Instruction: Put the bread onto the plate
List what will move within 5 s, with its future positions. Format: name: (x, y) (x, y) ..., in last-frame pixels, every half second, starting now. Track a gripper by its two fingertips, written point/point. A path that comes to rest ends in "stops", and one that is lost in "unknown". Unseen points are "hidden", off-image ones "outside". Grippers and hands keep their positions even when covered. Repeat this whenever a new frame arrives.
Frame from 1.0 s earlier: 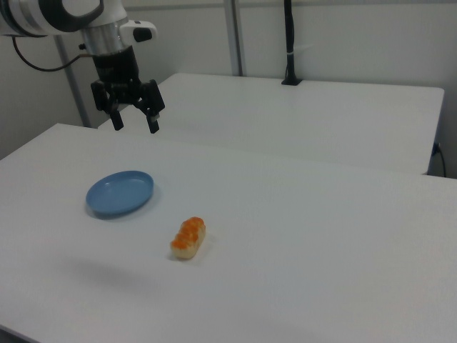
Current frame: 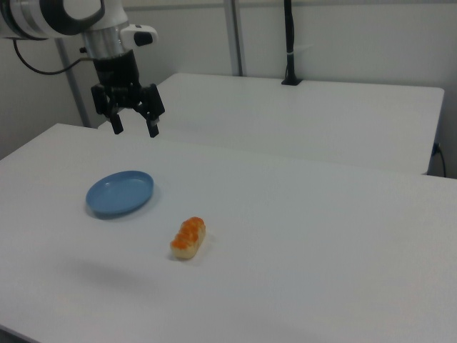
orange-topped bread roll: (189, 238) (188, 238) (187, 232) (185, 226) (183, 220) (163, 209) (143, 198) (122, 186) (123, 187) stops
gripper: (154, 136)/(121, 133) (179, 180)/(147, 175) (197, 230)/(167, 223) (200, 244)/(176, 239) (187, 224)/(181, 223) (141, 180)/(135, 179) (126, 185)/(122, 184) (127, 189)/(117, 185) (129, 180)/(109, 172) (143, 148)/(120, 142) (152, 134)/(121, 132)

